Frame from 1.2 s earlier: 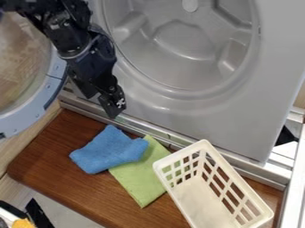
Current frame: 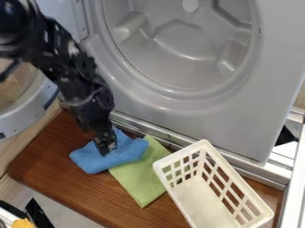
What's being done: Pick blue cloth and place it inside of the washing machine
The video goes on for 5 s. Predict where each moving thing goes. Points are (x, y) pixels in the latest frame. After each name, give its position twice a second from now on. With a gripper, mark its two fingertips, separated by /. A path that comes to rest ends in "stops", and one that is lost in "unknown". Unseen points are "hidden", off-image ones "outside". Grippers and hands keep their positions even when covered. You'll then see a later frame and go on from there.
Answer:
blue cloth: (109, 151) (109, 151) (108, 151) (106, 151) (104, 139) (102, 114) (133, 86) (172, 57) (178, 60) (175, 63) (173, 64)
black robot gripper: (104, 155)/(86, 131) (114, 165)/(98, 142) (120, 169)/(106, 150) (117, 164)/(108, 153) (114, 146)/(110, 142) (112, 120)/(107, 116) (140, 93)/(136, 89) (177, 65)/(174, 61) (181, 71)/(177, 65) (180, 81)/(173, 66) (177, 83)/(166, 58)

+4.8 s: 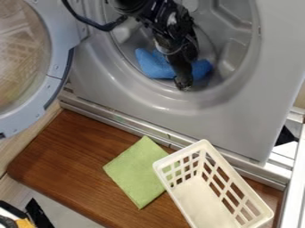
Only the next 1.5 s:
black robot gripper: (180, 89)/(169, 64) (173, 75)/(161, 50) (157, 78)/(142, 51) (132, 113)/(116, 85)

